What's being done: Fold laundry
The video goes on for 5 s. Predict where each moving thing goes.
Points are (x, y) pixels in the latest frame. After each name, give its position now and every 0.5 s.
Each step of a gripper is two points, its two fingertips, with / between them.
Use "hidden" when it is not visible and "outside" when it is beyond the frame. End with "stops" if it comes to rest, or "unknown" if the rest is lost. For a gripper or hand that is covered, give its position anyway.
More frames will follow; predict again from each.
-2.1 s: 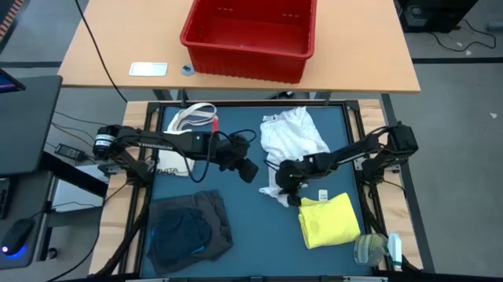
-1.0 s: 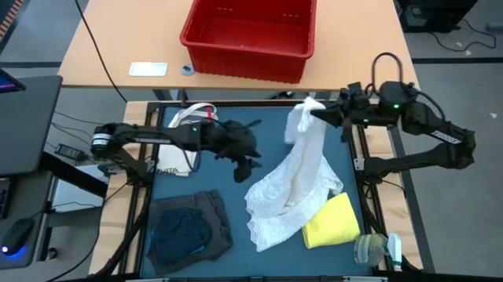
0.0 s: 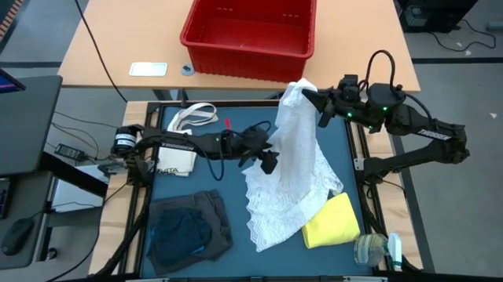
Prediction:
white lace blouse: (291, 172) (290, 172) (287, 173) (266, 154) (245, 131) (229, 111) (212, 91) (222, 111) (266, 154) (269, 163) (269, 163)
cream canvas tote bag: (179, 146) (179, 146) (179, 146) (179, 146) (179, 146) (179, 146) (179, 146) (182, 147) (193, 150) stops
robot's left gripper: (272, 145)/(279, 153) (269, 134)/(275, 139) (262, 129)/(263, 129) (209, 100)/(209, 100) (216, 113)/(216, 113) (209, 105)/(209, 105) (153, 52)/(153, 52) (214, 108)/(214, 108) (277, 172)/(277, 172) (257, 140)/(258, 143) (201, 152)/(205, 156)
robot's right gripper: (302, 91)/(302, 91) (298, 93)/(298, 92) (301, 101)/(301, 101) (311, 84)/(311, 83) (314, 80)/(315, 80) (308, 71)/(308, 71) (263, 34)/(263, 33) (300, 96)/(300, 96) (324, 143)/(327, 139) (293, 124)/(298, 121) (259, 142)/(264, 139)

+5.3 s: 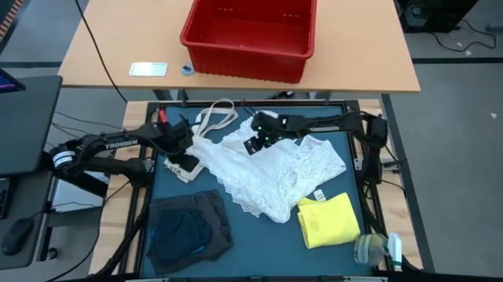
white lace blouse: (269, 163) (269, 163) (269, 163) (281, 171) (286, 174) (283, 174) (276, 174) (269, 174) stops
robot's left gripper: (186, 165)/(191, 168) (180, 171)/(185, 172) (177, 163)/(180, 164) (175, 165)/(177, 165) (209, 138)/(210, 138) (231, 120)/(231, 120) (219, 109)/(219, 109) (244, 133)/(244, 133) (241, 147)/(241, 147) (235, 145)/(235, 145) (233, 144)/(233, 144)
robot's right gripper: (250, 147)/(255, 144) (280, 181)/(282, 178) (253, 165)/(255, 162) (288, 191)/(288, 189) (290, 174)/(290, 172) (267, 146)/(267, 146) (250, 148)/(250, 148) (281, 149)/(281, 149) (327, 173)/(328, 173) (292, 152)/(293, 152) (324, 177)/(324, 177)

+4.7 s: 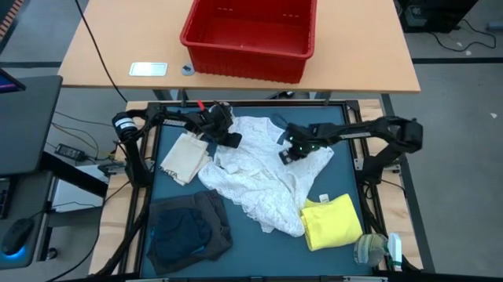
white lace blouse: (267, 172) (269, 172) (270, 172) (270, 171) (269, 163) (269, 156) (269, 150) stops
folded yellow cloth: (332, 223) (332, 223) (332, 223) (332, 223) (332, 220) (332, 217) (332, 215) (332, 215) (339, 233) stops
clear spray bottle: (376, 250) (376, 250) (376, 250) (376, 250) (376, 250) (376, 250) (376, 250) (376, 250) (382, 259) stops
robot's left gripper: (234, 145)/(234, 145) (233, 144)/(233, 144) (247, 136)/(247, 136) (241, 144)/(241, 144) (241, 148)/(241, 148) (241, 153)/(241, 153) (233, 129)/(233, 129) (238, 122)/(238, 122) (236, 148)/(236, 148) (223, 171)/(223, 178) (225, 175)/(225, 182)
robot's right gripper: (289, 158)/(289, 158) (343, 177)/(343, 177) (297, 157)/(297, 157) (308, 152)/(308, 151) (300, 139)/(300, 139) (311, 166)/(311, 166) (310, 134)/(311, 134) (314, 182)/(314, 182) (332, 219)/(332, 219) (290, 202)/(291, 192) (283, 207)/(282, 198)

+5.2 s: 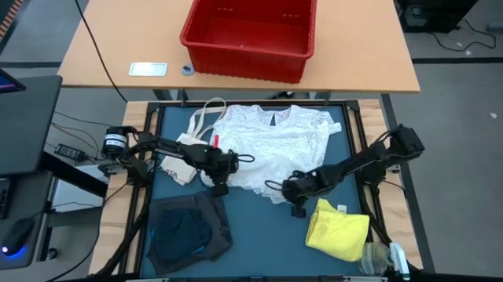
white lace blouse: (269, 150) (273, 160) (276, 185) (276, 190) (275, 190) (272, 177) (272, 177) (258, 169) (261, 168) stops
cream canvas tote bag: (189, 151) (189, 151) (189, 151) (189, 151) (189, 151) (189, 151) (189, 151) (178, 152) stops
robot's left gripper: (224, 177)/(225, 179) (231, 187)/(231, 187) (238, 218)/(238, 224) (247, 177)/(250, 184) (241, 159)/(243, 164) (224, 143)/(228, 146) (248, 141)/(250, 145) (203, 136)/(203, 136) (210, 130)/(210, 131) (250, 124)/(250, 124) (250, 125)/(250, 125)
robot's right gripper: (288, 202)/(288, 200) (330, 210)/(330, 210) (352, 240)/(351, 237) (303, 196)/(304, 190) (307, 166)/(307, 166) (297, 129)/(298, 129) (301, 145)/(301, 145) (302, 169)/(302, 169) (332, 172)/(333, 172) (301, 143)/(301, 143) (278, 141)/(278, 141)

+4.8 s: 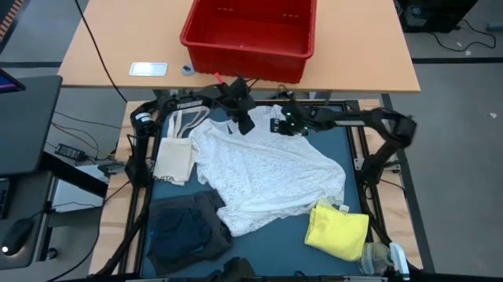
white lace blouse: (263, 168) (263, 168) (262, 166) (265, 167) (277, 165) (277, 163) (270, 163) (272, 165) (271, 168) (271, 168) (264, 166)
robot's left gripper: (252, 125)/(252, 126) (247, 122)/(247, 122) (241, 125)/(241, 126) (244, 135)/(244, 135) (247, 165)/(247, 165) (229, 166)/(230, 166) (223, 155)/(223, 155) (228, 154)/(228, 154) (229, 159)/(230, 159) (259, 123)/(259, 123) (247, 128)/(247, 128)
robot's right gripper: (277, 131)/(277, 131) (283, 129)/(283, 129) (279, 121)/(279, 121) (279, 175)/(279, 175) (322, 175)/(322, 175) (306, 162)/(306, 162) (270, 181)/(270, 181) (275, 219)/(275, 219) (308, 218)/(308, 218) (292, 156)/(292, 156) (282, 154)/(282, 153)

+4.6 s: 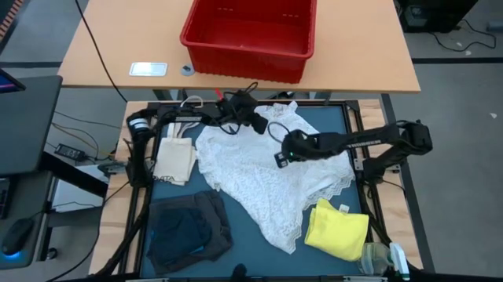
white lace blouse: (271, 168) (263, 165) (254, 163) (251, 162) (254, 163) (258, 162) (262, 162) (263, 161) (263, 161) (274, 151) (276, 148)
robot's left gripper: (264, 119)/(264, 119) (238, 130)/(238, 130) (194, 129)/(194, 129) (213, 123)/(213, 123) (234, 132)/(234, 132) (241, 137)/(241, 137) (242, 146)/(242, 147) (248, 142)/(248, 142) (250, 143)/(251, 143) (251, 144)/(252, 144) (224, 149)/(224, 149)
robot's right gripper: (287, 154)/(287, 154) (282, 154)/(282, 154) (292, 155)/(292, 155) (276, 140)/(276, 140) (309, 169)/(309, 169) (305, 151)/(305, 151) (315, 162)/(315, 162) (316, 136)/(316, 136) (284, 164)/(284, 164) (315, 148)/(315, 148) (300, 159)/(303, 156)

